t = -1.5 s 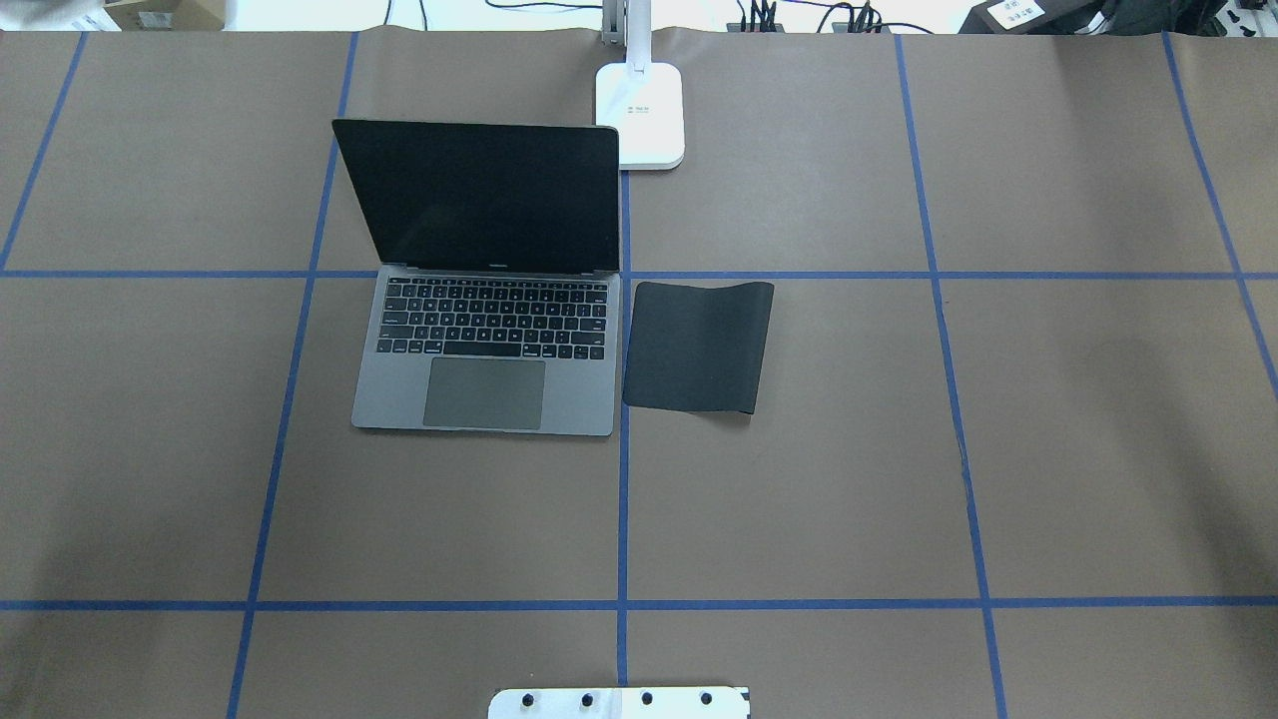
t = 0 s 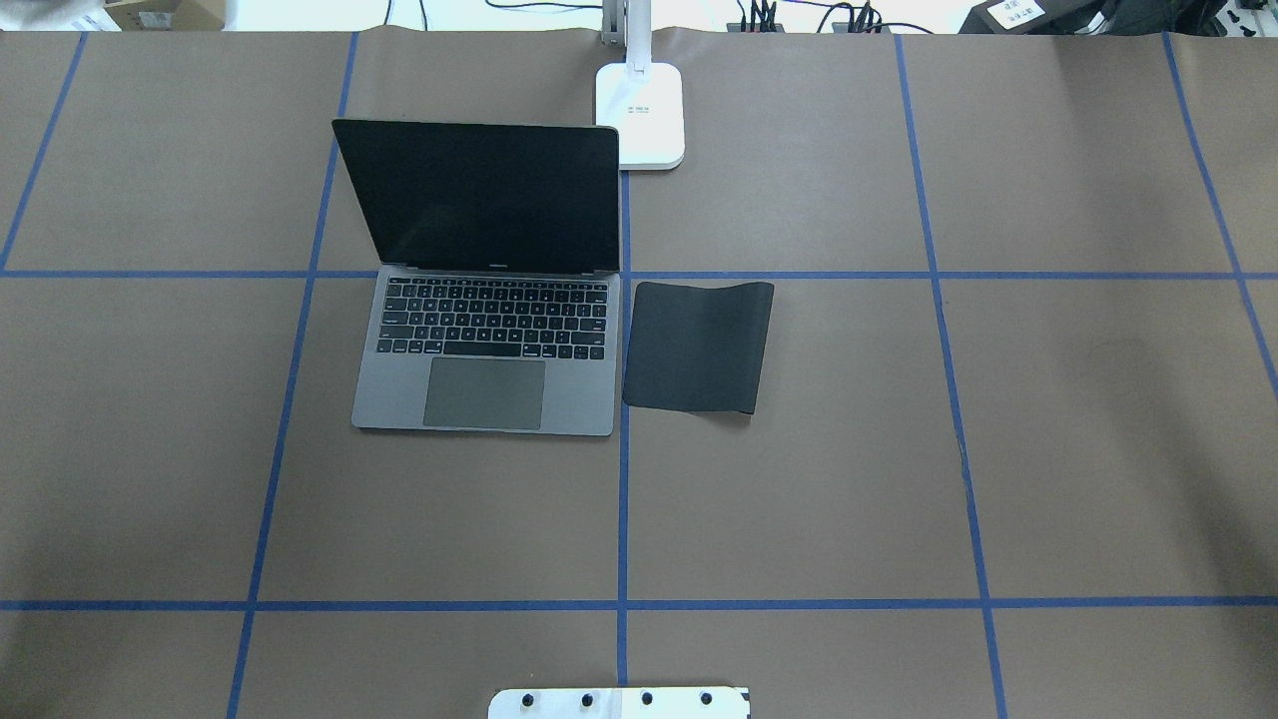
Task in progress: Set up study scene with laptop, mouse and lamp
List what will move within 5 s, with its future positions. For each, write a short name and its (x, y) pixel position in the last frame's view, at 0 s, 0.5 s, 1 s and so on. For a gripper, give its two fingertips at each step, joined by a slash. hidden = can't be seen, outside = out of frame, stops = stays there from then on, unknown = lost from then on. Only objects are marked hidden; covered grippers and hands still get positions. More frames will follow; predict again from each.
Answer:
white computer mouse: hidden hidden hidden (87, 671) (229, 577) (382, 476) (527, 404) (624, 357) (693, 332) stops
robot's left gripper: outside outside outside (71, 694)/(116, 699) (214, 597)/(260, 598) (371, 491)/(420, 489) (518, 419)/(569, 416) (643, 361)/(693, 356) (678, 335)/(726, 331) (677, 349)/(744, 348) (651, 344)/(726, 342)

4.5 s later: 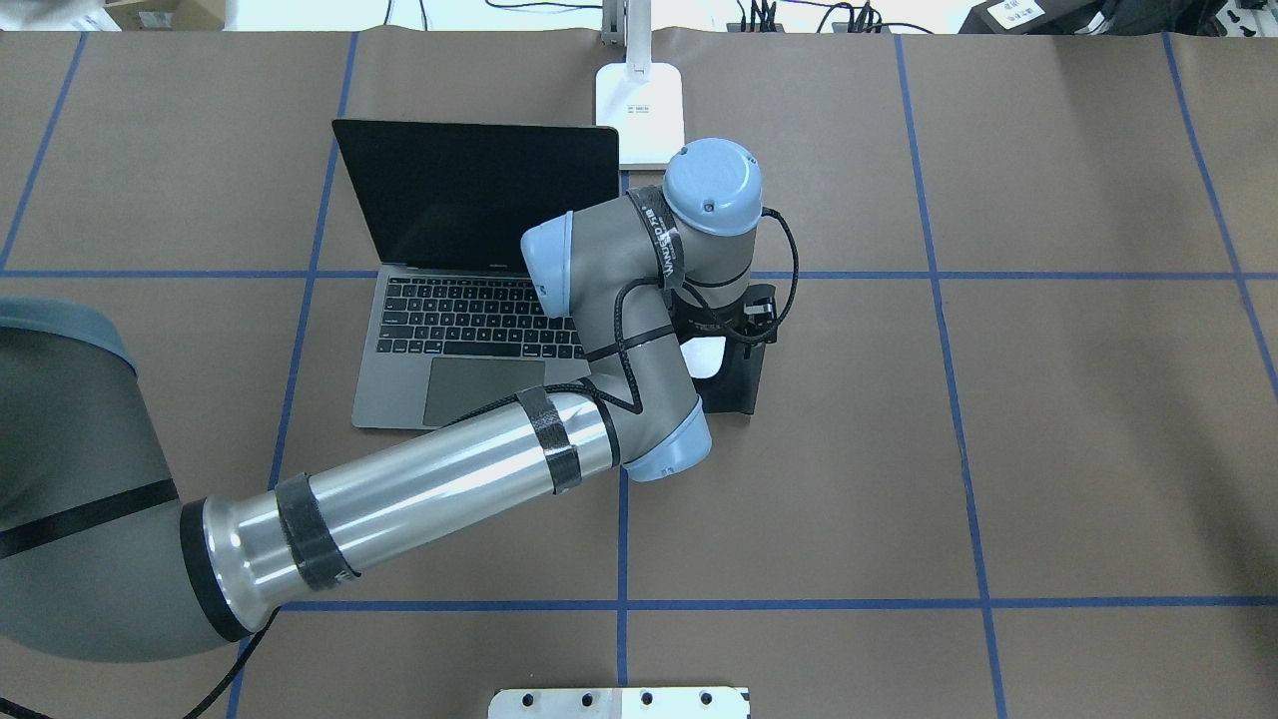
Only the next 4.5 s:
robot's left gripper: (678, 349)/(743, 348) (656, 344)/(731, 343) (499, 337)/(577, 338) (262, 298)/(342, 321) outside/(56, 282) outside outside stops

